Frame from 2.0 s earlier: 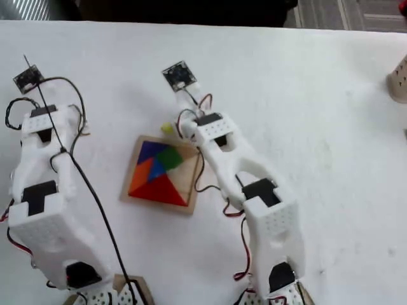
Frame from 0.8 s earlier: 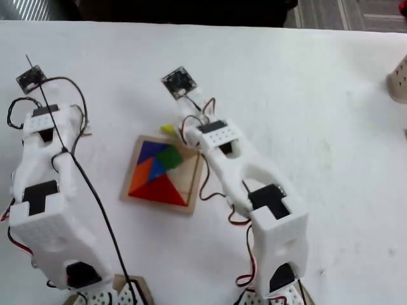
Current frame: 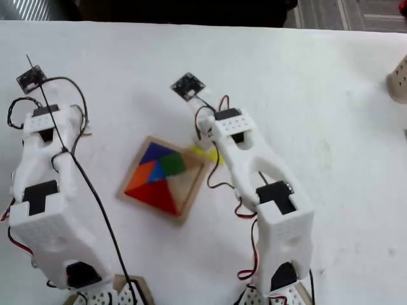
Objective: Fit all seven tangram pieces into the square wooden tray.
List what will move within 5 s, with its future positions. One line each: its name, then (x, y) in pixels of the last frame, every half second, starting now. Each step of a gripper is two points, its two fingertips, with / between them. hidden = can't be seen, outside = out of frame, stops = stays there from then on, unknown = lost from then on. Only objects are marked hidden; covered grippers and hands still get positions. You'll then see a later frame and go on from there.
yellow triangle piece: (211, 152) (216, 158) (217, 158) (221, 163) (226, 174) (226, 178) stops
right gripper: (205, 147)/(212, 140) (209, 152)/(217, 146) (220, 151)/(228, 144) (226, 158)/(234, 151) (235, 167)/(245, 161) (235, 173)/(245, 165) (223, 181)/(234, 170) (215, 187)/(228, 174) (214, 191)/(229, 177) (215, 193)/(231, 178) (215, 194)/(232, 179)

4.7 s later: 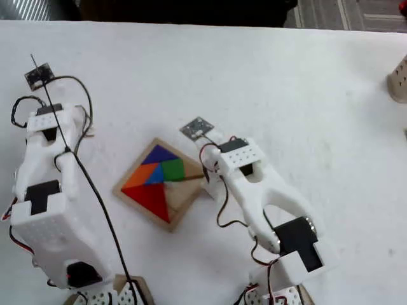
yellow triangle piece: (226, 178) (226, 178) (226, 178) (225, 174) (228, 172) (230, 168) (231, 165) (231, 161) stops
right gripper: (215, 194)/(231, 179) (215, 193)/(232, 179) (215, 193)/(231, 178) (216, 185)/(231, 172) (223, 182)/(237, 170) (222, 177)/(235, 166) (218, 172)/(233, 162) (213, 167)/(229, 157) (207, 164)/(225, 155) (208, 165)/(228, 158) (209, 163)/(229, 157)

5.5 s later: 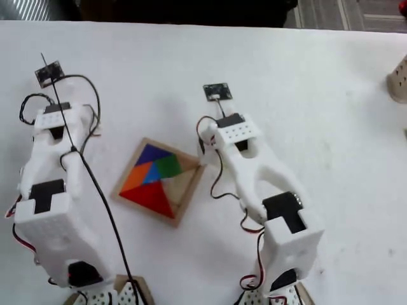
yellow triangle piece: (231, 160) (234, 162) (235, 163) (234, 162) (233, 161) (232, 161) (231, 161) (235, 173) (240, 187) (255, 197) (256, 198)
left gripper: (80, 129)/(74, 132) (80, 129)/(74, 132) (65, 133)/(59, 136) stops
right gripper: (212, 163)/(231, 156) (215, 172)/(233, 163) (215, 168)/(234, 161) (213, 165)/(233, 157) (212, 162)/(233, 154) (211, 159)/(233, 152) (211, 156)/(233, 149) (217, 166)/(238, 159) (224, 180)/(244, 172) (238, 189)/(258, 182) (245, 198)/(265, 191)

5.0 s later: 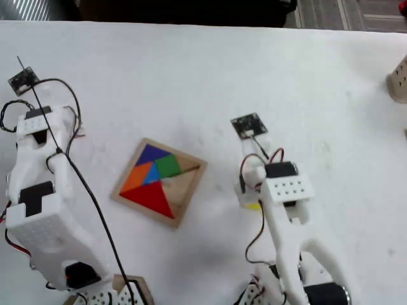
yellow triangle piece: (256, 198) (256, 198) (256, 198) (256, 197) (257, 197) (258, 197) (257, 196) (246, 176) (247, 175) (252, 179) (252, 178)
square wooden tangram tray: (160, 181) (160, 181) (160, 181) (160, 181) (160, 181) (160, 181) (160, 181) (160, 181) (160, 181) (160, 181) (174, 184)
left gripper: (65, 133)/(58, 136) (65, 133)/(58, 136) (65, 133)/(58, 136) (65, 133)/(58, 136) (65, 133)/(58, 136) (65, 133)/(58, 136) (65, 133)/(58, 136) (65, 133)/(58, 136) (89, 143)/(83, 144) (119, 155)/(113, 154) (138, 176)/(132, 174)
right gripper: (245, 198)/(265, 191) (242, 202)/(261, 192) (239, 207)/(258, 193) (239, 207)/(257, 193) (241, 206)/(258, 192) (243, 204)/(260, 190) (249, 200)/(260, 191) (242, 179)/(251, 175) (242, 176)/(252, 174) (247, 180)/(256, 178) (247, 179)/(256, 177)

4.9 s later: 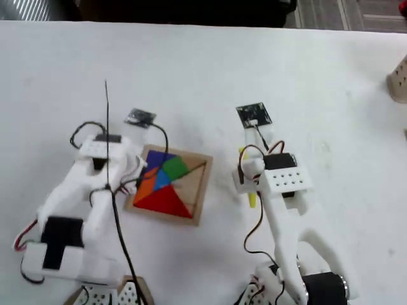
yellow triangle piece: (252, 178) (252, 178) (251, 176) (244, 177) (226, 182) (220, 184) (216, 187) (213, 190) (211, 193) (213, 186) (215, 180)
square wooden tangram tray: (170, 184) (186, 185) (193, 184) (197, 185) stops
left gripper: (135, 176)/(128, 174) (151, 175)/(144, 173) (158, 176)/(152, 174) (139, 166)/(133, 166) (129, 159)/(123, 159) stops
right gripper: (247, 179)/(256, 177) (247, 179)/(256, 177) (247, 177)/(256, 175) (238, 179)/(248, 177) (222, 182)/(232, 179) (215, 183)/(226, 179) (218, 186)/(231, 180) (228, 189)/(241, 183) (238, 193)/(251, 186) (222, 196)/(234, 188) (207, 198)/(217, 190)

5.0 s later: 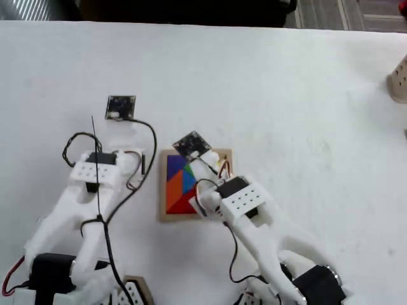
right gripper: (207, 198)/(217, 190) (221, 193)/(232, 187) (236, 188)/(247, 184) (236, 186)/(247, 182) (225, 188)/(235, 183) (211, 186)/(222, 181) (212, 189)/(223, 182) (210, 186)/(219, 180) (207, 184)/(216, 177) (215, 182)/(224, 176) (223, 180)/(233, 175)

